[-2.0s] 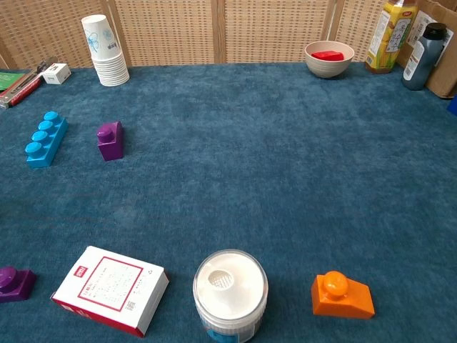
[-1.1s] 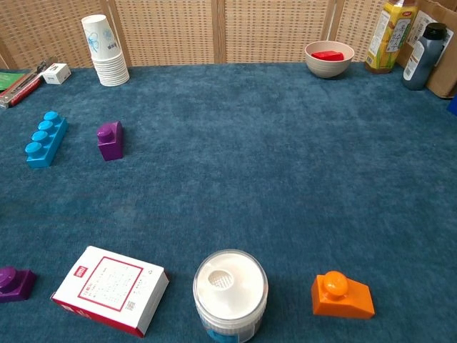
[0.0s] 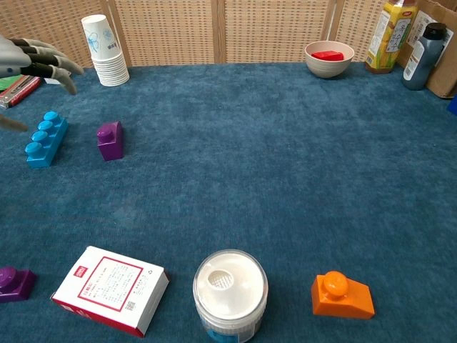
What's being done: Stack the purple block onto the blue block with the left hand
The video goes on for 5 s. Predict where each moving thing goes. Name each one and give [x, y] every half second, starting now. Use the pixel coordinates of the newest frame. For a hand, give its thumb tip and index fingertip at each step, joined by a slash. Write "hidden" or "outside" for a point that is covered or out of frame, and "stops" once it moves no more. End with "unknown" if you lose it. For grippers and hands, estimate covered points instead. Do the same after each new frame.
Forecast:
purple block: [111, 141] [111, 141] [111, 141] [114, 139] [111, 133] [101, 113] [65, 107] [20, 116] [19, 127] [25, 129] [33, 130]
left robot hand: [26, 129]/[74, 93] [71, 139]/[106, 113] [98, 144]/[124, 127] [107, 145]/[119, 130] [105, 140]/[117, 124] [93, 120]/[106, 104] [56, 114]/[71, 97] [12, 123]/[28, 106] [11, 134]/[28, 119] [15, 136]/[34, 122] [22, 136]/[42, 122]

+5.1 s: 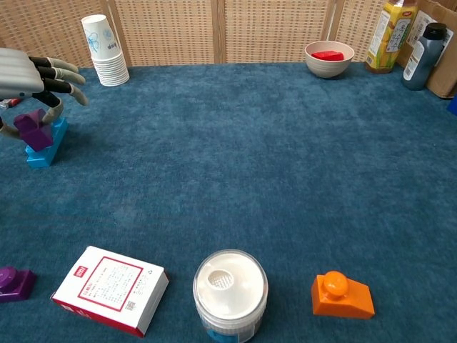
purple block: [35, 130] [23, 129] [25, 128] [34, 128] [34, 130] [31, 130] [32, 132] [42, 132] [45, 132] [40, 133] [40, 134]
left robot hand: [23, 136]/[44, 122] [11, 134]/[33, 120] [13, 134]/[35, 120] [22, 133]/[44, 120] [22, 135]/[44, 122] [19, 135]/[41, 123] [20, 137]/[41, 126] [30, 136]/[51, 126] [34, 137]/[54, 125] [30, 138]/[49, 127] [29, 139]/[49, 127]

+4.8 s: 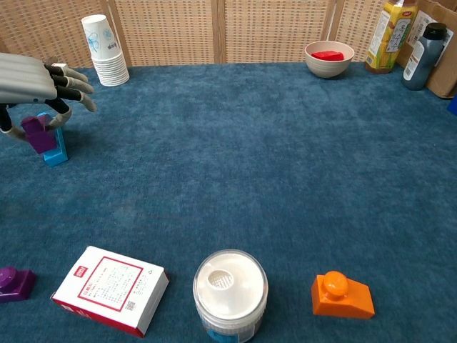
purple block: [39, 134] [41, 134] [34, 134] [31, 136] [31, 139] [28, 139] [35, 136] stops
light blue four-stud block: [51, 139] [51, 139] [46, 141] [43, 141] [41, 142] stops
left robot hand: [29, 139]/[48, 127] [29, 139]/[50, 128] [24, 139]/[44, 128] [20, 141]/[40, 130] [19, 144]/[41, 133] [17, 146]/[38, 136] [23, 138]/[63, 126] [16, 127]/[65, 105] [13, 117]/[53, 81] [37, 82]/[62, 84] [62, 95]/[77, 101]

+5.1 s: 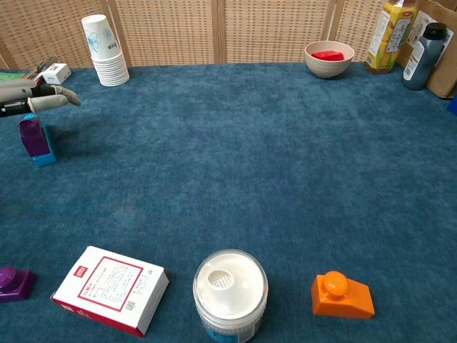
left robot hand: [67, 100]/[80, 104] [79, 106]/[92, 107] [80, 114]/[92, 112] [79, 118]/[90, 114] [76, 121]/[87, 116] [72, 126]/[81, 117] [66, 131]/[76, 119] [64, 136]/[73, 122] [66, 117]/[79, 104] [76, 135]/[88, 118] [70, 142]/[82, 123]

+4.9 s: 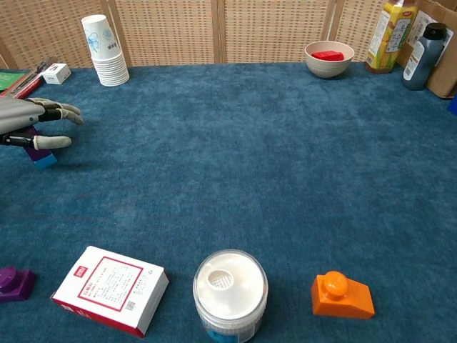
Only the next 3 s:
left robot hand: [71, 141]/[82, 123] [69, 143]/[81, 124] [67, 129]/[79, 112] [57, 92]/[78, 79] outside outside outside

